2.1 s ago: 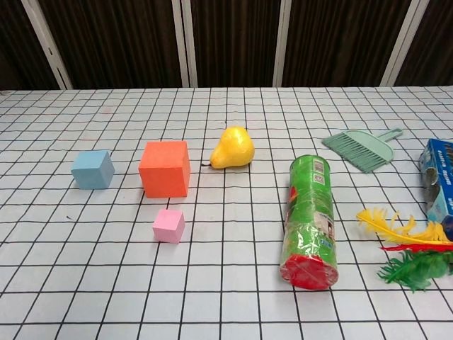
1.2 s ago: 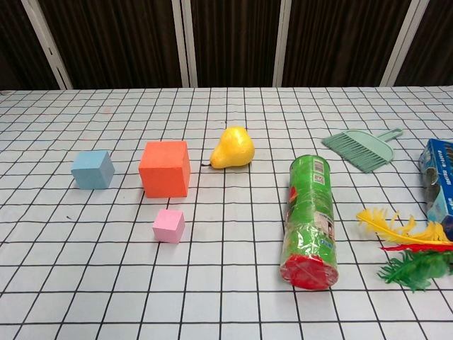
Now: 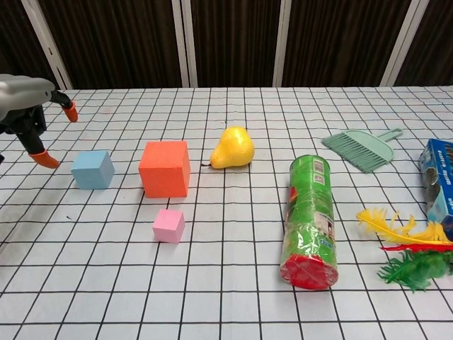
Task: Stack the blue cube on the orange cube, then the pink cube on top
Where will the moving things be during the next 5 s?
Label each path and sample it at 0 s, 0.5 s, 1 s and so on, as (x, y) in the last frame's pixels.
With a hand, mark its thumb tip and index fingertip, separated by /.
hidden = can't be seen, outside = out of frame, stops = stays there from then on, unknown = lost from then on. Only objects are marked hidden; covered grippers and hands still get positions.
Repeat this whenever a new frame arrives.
blue cube: (93, 170) (93, 170) (93, 170) (93, 170) (92, 170) (95, 156) (101, 133) (132, 130) (150, 133) (150, 134) (147, 137)
robot hand with orange fingertips: (57, 166)/(74, 120) (62, 170)/(76, 132) (80, 182)/(94, 146) (86, 187)/(98, 154) (86, 180)/(96, 154) (88, 163)/(97, 139) (91, 140)/(101, 113) (122, 136)/(133, 108) (142, 139)/(151, 111) (144, 139)/(152, 113) (143, 142)/(150, 117)

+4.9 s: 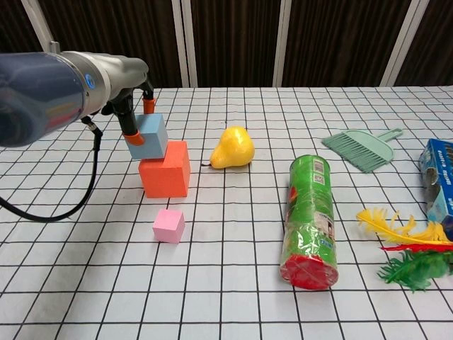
blue cube: (147, 137) (151, 138) (155, 141) stops
robot hand with orange fingertips: (142, 142)/(149, 116) (147, 144)/(154, 118) (150, 147)/(157, 121) (152, 147)/(161, 116) (154, 142)/(167, 96) (113, 132)/(135, 90) (96, 184)/(122, 147) (122, 219)/(144, 184) (147, 237)/(166, 204) (157, 243)/(175, 211) (159, 239)/(174, 213)

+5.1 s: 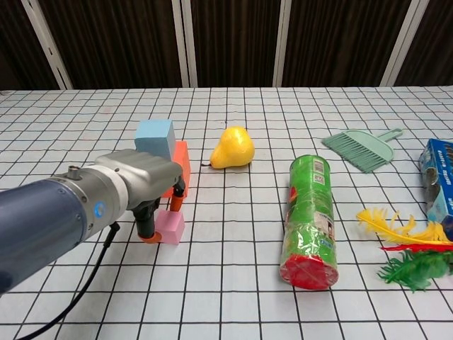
pink cube: (168, 227) (165, 224) (165, 195) (156, 135) (144, 109) (137, 110) (144, 113) (146, 116) stops
robot hand with orange fingertips: (160, 238)/(173, 213) (159, 232)/(170, 211) (157, 201)/(169, 180) (149, 140)/(159, 118) (138, 112)/(144, 93) (132, 112)/(139, 95) (140, 115)/(146, 99) (143, 118)/(151, 98) (146, 121)/(158, 95) (134, 84)/(152, 46) outside

